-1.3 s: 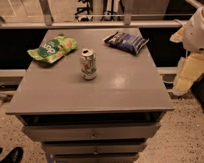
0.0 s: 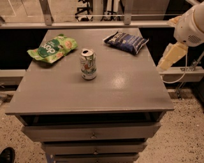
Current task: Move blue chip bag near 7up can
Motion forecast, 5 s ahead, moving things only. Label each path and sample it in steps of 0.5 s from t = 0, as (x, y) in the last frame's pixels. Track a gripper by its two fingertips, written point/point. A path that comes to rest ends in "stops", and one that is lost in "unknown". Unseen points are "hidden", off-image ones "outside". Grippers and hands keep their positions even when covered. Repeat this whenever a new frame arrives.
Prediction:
blue chip bag: (126, 42) (126, 42) (126, 42) (126, 42) (124, 42) (121, 41) (119, 39) (113, 44) (106, 52) (101, 56) (100, 58)
robot gripper: (159, 69)/(168, 23) (146, 62)/(159, 25) (133, 55)/(150, 27) (128, 55)/(146, 32) (127, 52)/(140, 37) (129, 46)/(134, 40) (131, 40)/(132, 38) (125, 43)/(127, 40) (118, 49)/(120, 46) (113, 55)/(115, 52) (112, 59)/(113, 56)

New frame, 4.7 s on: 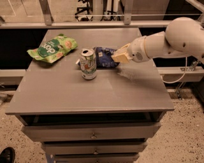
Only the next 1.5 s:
robot gripper: (112, 57)/(113, 54) (112, 60)/(113, 57) (113, 68)/(120, 52) (115, 76)/(127, 46)

